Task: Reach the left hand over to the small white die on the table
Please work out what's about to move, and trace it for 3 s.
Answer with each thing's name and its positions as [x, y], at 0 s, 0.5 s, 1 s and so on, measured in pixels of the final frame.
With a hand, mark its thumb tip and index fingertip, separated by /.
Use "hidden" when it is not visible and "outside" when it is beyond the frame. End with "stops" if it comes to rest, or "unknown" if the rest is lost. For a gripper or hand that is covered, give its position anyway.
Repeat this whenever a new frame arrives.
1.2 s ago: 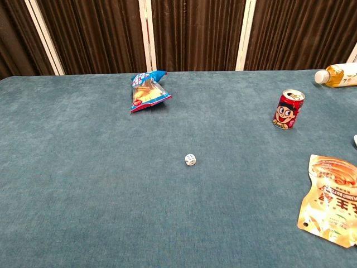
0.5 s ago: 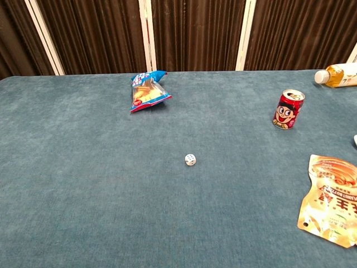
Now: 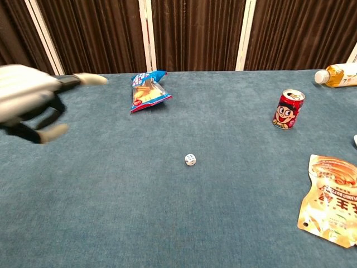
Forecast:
small white die: [190, 160] [190, 160] [190, 160] [190, 160] [182, 160] [169, 157] [167, 156]
five-fingered robot hand: [67, 128]/[106, 80] [128, 148]/[165, 121] [161, 168]/[194, 147] [163, 179]/[197, 157] [151, 182]/[187, 158] [132, 173]/[169, 149] [128, 144]/[166, 116]

